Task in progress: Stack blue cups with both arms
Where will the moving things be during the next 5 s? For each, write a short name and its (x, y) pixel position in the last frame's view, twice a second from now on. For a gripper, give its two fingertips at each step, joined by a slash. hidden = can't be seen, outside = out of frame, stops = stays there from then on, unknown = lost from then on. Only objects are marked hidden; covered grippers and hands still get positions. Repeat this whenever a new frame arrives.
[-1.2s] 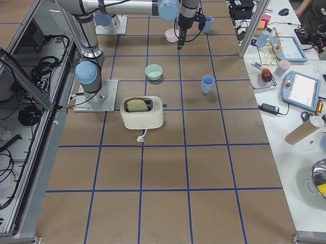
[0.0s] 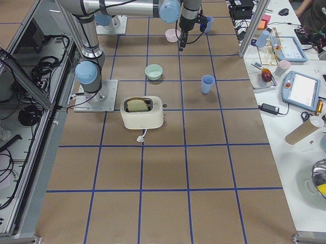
blue cup: (207, 84) (207, 84) (207, 84) (206, 84) (205, 84) (203, 82) (201, 78) (196, 67) (191, 56) (185, 45) (178, 34)
blue cup: (207, 24) (207, 24) (207, 24) (207, 24) (206, 25) (199, 30) (187, 39) (183, 43) (180, 47) (177, 50) (177, 50)
left gripper: (181, 51)/(182, 48) (195, 68)/(196, 65) (206, 83)/(207, 79) (207, 89)/(207, 85) (206, 90)/(206, 87) (204, 87)/(205, 85) (202, 81)/(203, 79) (197, 69)/(197, 67) (192, 58)/(192, 56) (185, 46)/(186, 44) (177, 35)/(178, 33)
right gripper: outside outside (208, 21)/(208, 18) (209, 25)/(209, 22) (207, 26)/(207, 24) (200, 31)/(200, 29) (188, 39)/(188, 37) outside outside outside outside

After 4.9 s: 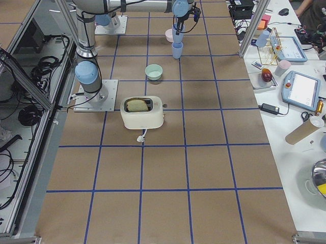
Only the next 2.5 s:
blue cup: (178, 34) (179, 36) (180, 39) (179, 40) (178, 42) (177, 44)
left gripper: (177, 35)/(178, 33) (179, 37)/(179, 35) (180, 40)/(180, 38) (181, 42)/(181, 40) (182, 46)/(182, 42) (183, 49)/(183, 45)

